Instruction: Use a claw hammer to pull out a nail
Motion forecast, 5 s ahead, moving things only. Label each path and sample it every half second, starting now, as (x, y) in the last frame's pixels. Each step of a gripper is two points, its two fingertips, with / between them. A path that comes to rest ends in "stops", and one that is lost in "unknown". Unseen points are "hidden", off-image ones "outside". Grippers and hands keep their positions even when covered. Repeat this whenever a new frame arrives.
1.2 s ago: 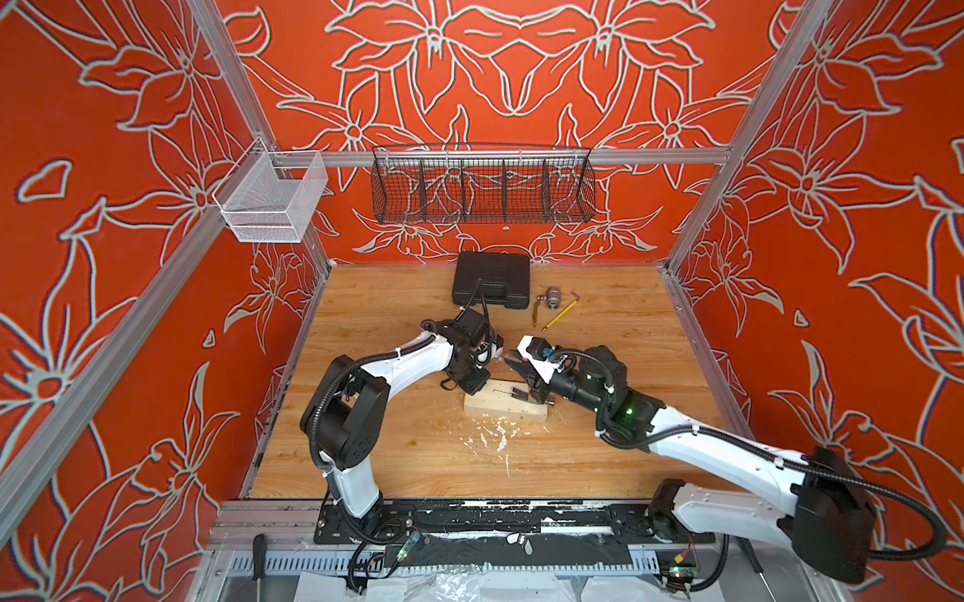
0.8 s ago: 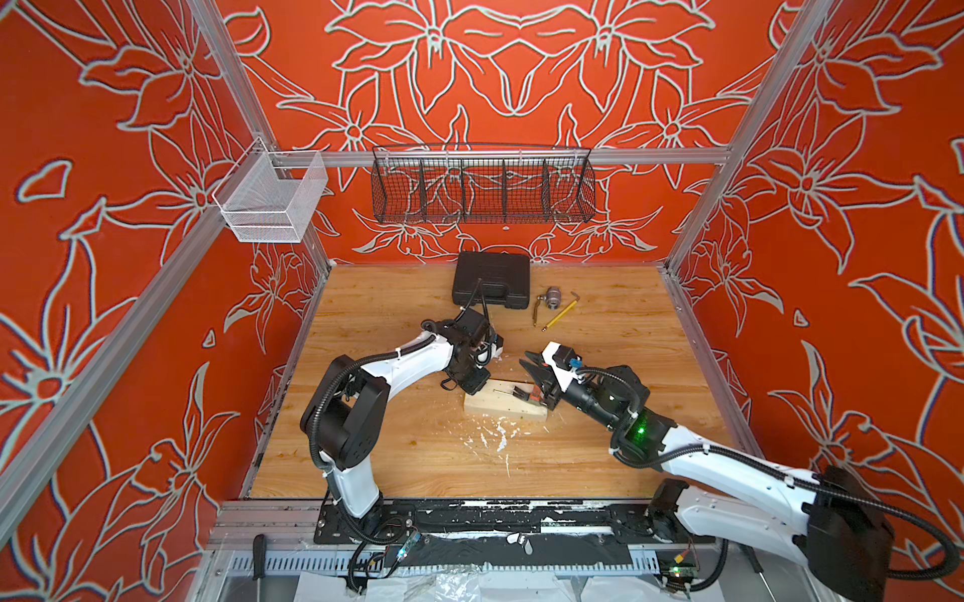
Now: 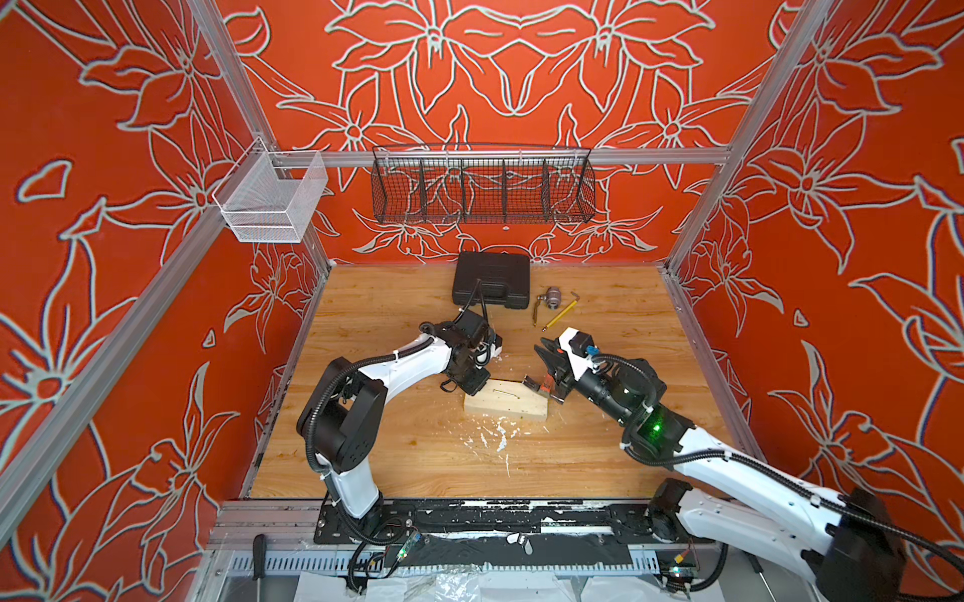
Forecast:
claw hammer with orange and black handle: (545, 376) (563, 373) (577, 370) (583, 361) (584, 353) (585, 351) (588, 355) (589, 362) (590, 369) stops
robot's left gripper: (473, 382)/(479, 388) (459, 357)/(467, 363) (432, 350)/(442, 354) (433, 348)/(443, 352) (438, 350)/(448, 354) (446, 352)/(456, 357) (454, 355)/(464, 362) (466, 361)/(476, 369) (485, 371)/(493, 382) (496, 378)/(500, 392) (504, 380)/(504, 392)
robot's right gripper: (534, 344)/(539, 338) (563, 322)/(569, 319) (568, 322)/(574, 320) (588, 309)/(594, 309) (603, 307)/(607, 310) (617, 320)/(620, 324) (626, 330)/(628, 335) (626, 342)/(628, 348) (628, 360)/(633, 375) (637, 346)/(652, 374) (641, 347)/(661, 375)

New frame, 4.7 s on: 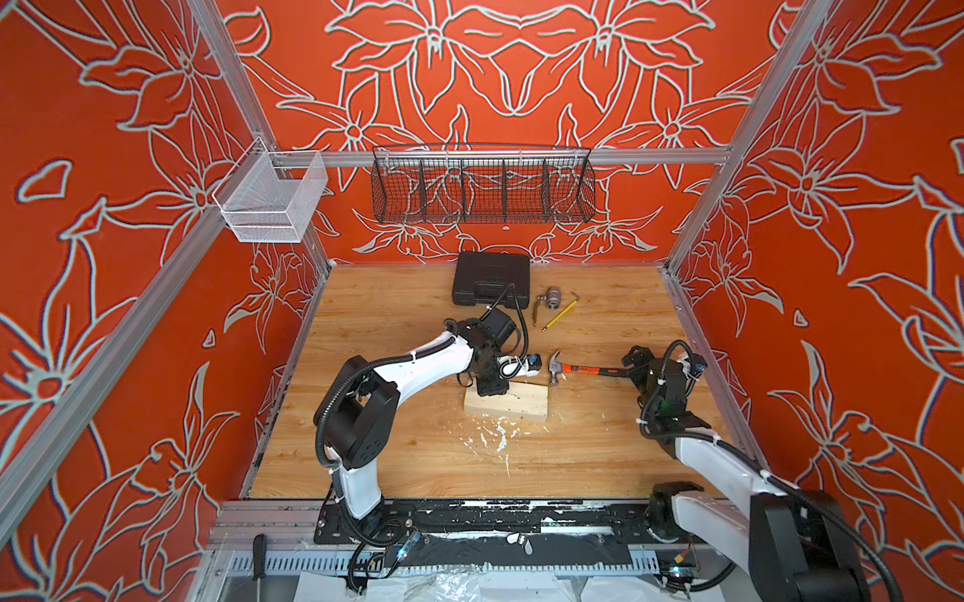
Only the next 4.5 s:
small metal nail: (515, 396) (515, 396) (515, 396) hidden hidden hidden hidden (503, 354) stops
robot's left gripper: (501, 379)/(503, 393) (504, 382)/(504, 393) (504, 386)/(504, 395) (506, 391)/(506, 392) (509, 380)/(509, 381) (504, 357)/(505, 358) (502, 347)/(506, 358) (466, 295)/(492, 319) (365, 361)/(402, 361) (369, 365)/(404, 361)
robot's right gripper: (638, 347)/(656, 375) (645, 348)/(665, 376) (649, 356)/(670, 383) (648, 358)/(669, 385) (648, 360)/(669, 387) (648, 361)/(669, 388) (648, 364)/(671, 390) (635, 334)/(670, 350) (617, 350)/(654, 354) (609, 352)/(645, 353)

